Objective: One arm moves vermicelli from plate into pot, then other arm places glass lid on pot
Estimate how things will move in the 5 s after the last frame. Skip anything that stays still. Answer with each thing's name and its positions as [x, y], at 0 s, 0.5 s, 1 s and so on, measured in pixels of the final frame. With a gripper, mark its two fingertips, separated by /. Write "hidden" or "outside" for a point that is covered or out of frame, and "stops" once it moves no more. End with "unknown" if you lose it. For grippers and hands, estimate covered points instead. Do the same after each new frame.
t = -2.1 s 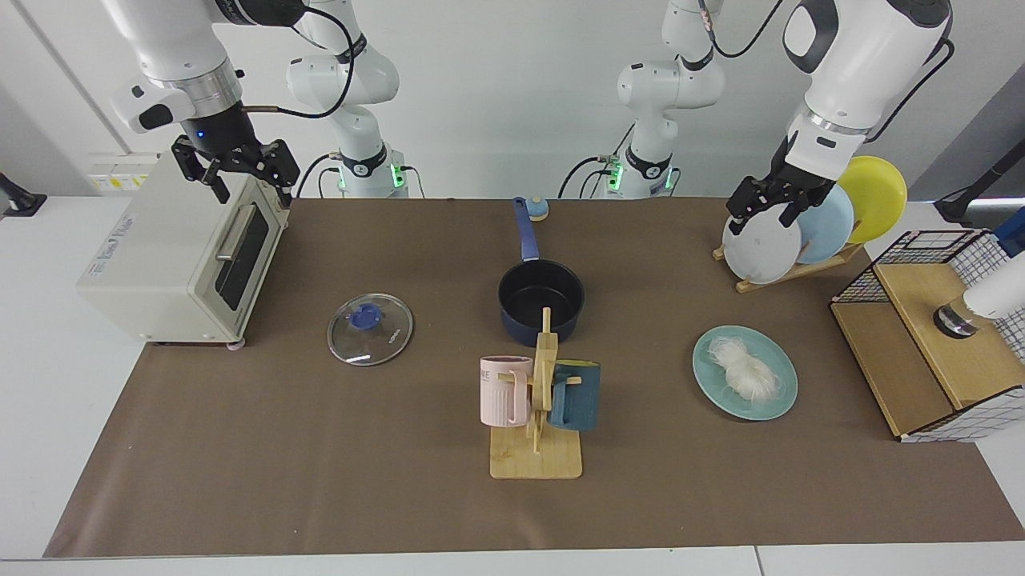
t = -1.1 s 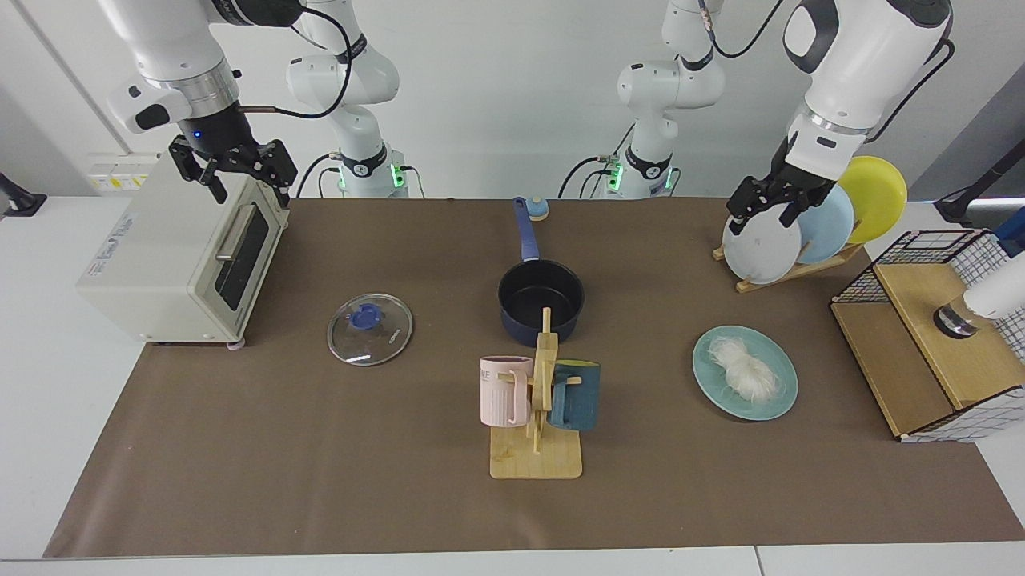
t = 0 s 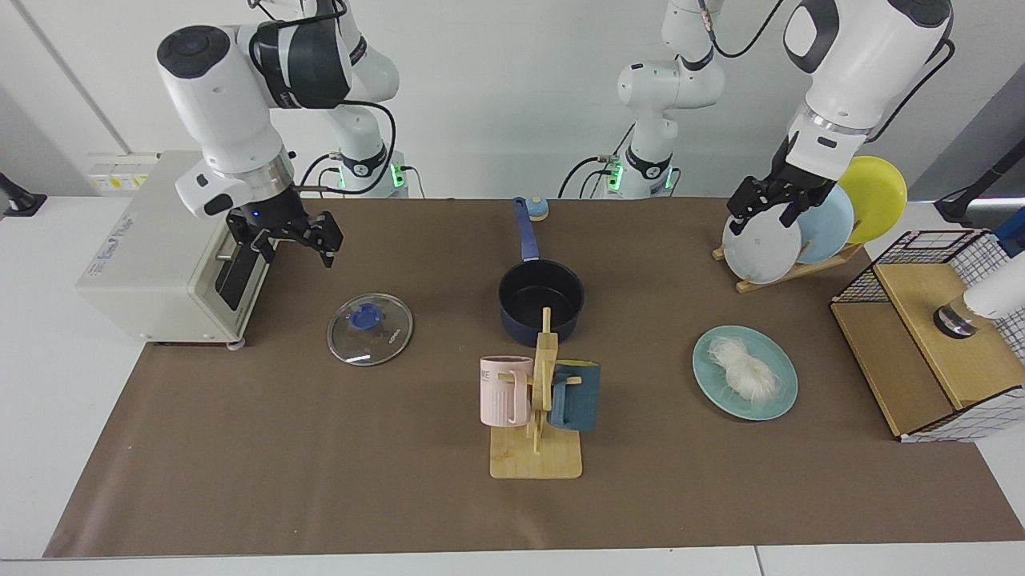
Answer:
robot's left gripper: [736, 232]/[781, 225] [736, 232]/[781, 225] [736, 232]/[781, 225] [736, 232]/[782, 225] [736, 232]/[782, 225] [736, 232]/[781, 225] [736, 243]/[782, 236] [744, 308]/[786, 299] [752, 345]/[793, 337] [747, 368]/[789, 363] [741, 381]/[783, 375]
robot's right gripper: [274, 259]/[328, 263] [321, 302]/[368, 307] [333, 314]/[376, 320] [349, 313]/[388, 326] [354, 314]/[392, 327] [353, 314]/[391, 328] [352, 315]/[390, 328] [355, 316]/[387, 328] [365, 320]/[383, 326] [370, 319]/[388, 325] [358, 316]/[377, 322]

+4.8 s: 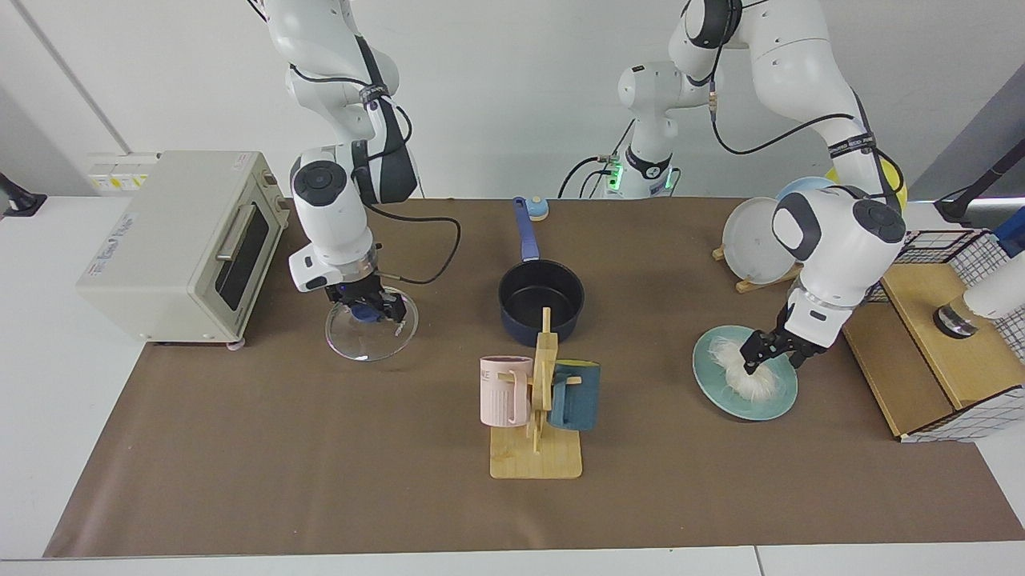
glass lid with blue knob: [372, 323] [355, 323] [348, 318] [335, 295] [331, 284] stops
white vermicelli bundle: [743, 368] [743, 368] [745, 370] [745, 370] [723, 347] [655, 323] [575, 296] [542, 282] [539, 282] [539, 292] [534, 293]
robot's left gripper: [748, 372]/[789, 366] [740, 384]/[781, 379] [732, 387]/[773, 383] [731, 387]/[762, 385] [733, 364]/[752, 362] [660, 344]/[678, 340] [560, 309]/[579, 304] [541, 294]/[559, 289] [533, 295]/[551, 291] [533, 299]/[555, 294] [560, 302]/[603, 290]
robot's right gripper: [365, 318]/[384, 324] [350, 317]/[370, 323] [341, 313]/[361, 319] [327, 291]/[349, 293] [322, 276]/[346, 276] stops

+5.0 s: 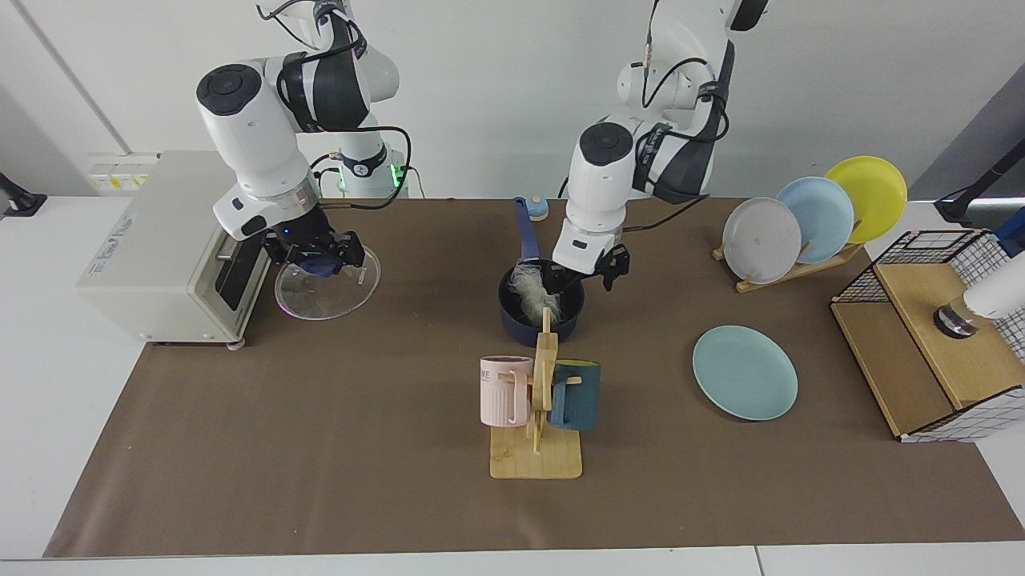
glass lid with blue knob: [328, 282] [401, 266] [467, 262] [521, 277] [546, 289] stops
robot's left gripper: [563, 301]/[606, 289] [662, 286]/[704, 266] [745, 246]/[790, 227] [764, 228]/[807, 213] [784, 218]/[828, 205] [776, 216]/[821, 205] [770, 211]/[819, 207] stops
robot's right gripper: [319, 277]/[342, 277] [390, 263]/[413, 266] [457, 255]/[479, 259] [511, 269]/[532, 274] [539, 286]/[560, 292] stops

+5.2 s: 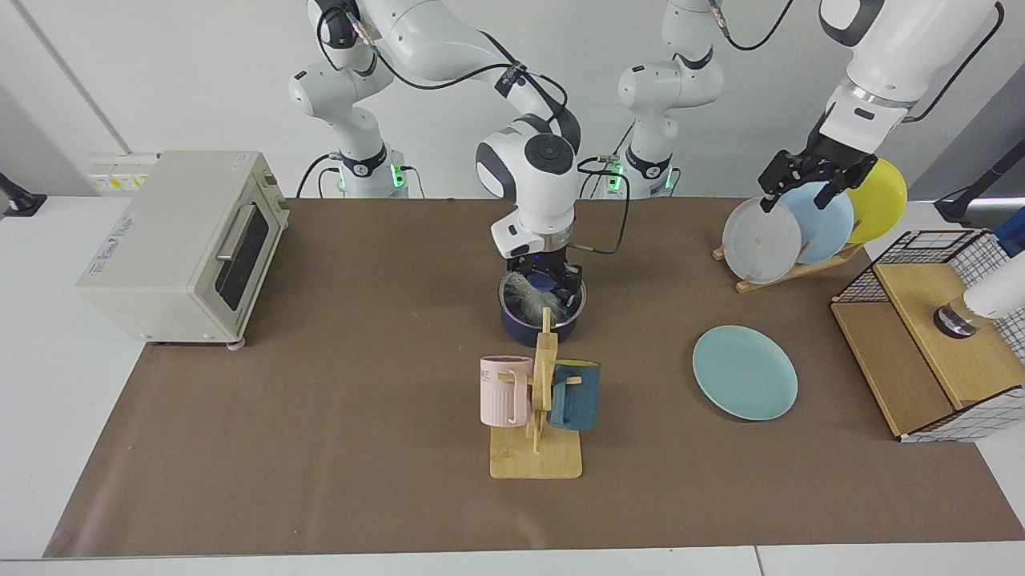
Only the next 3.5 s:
robot's right gripper: [535, 289]/[553, 295] [526, 283]/[563, 296] [520, 278]/[561, 293] [486, 284]/[531, 300] [391, 289]/[443, 299] [300, 269]/[357, 273] [249, 232]/[308, 234] [213, 210]/[271, 212]

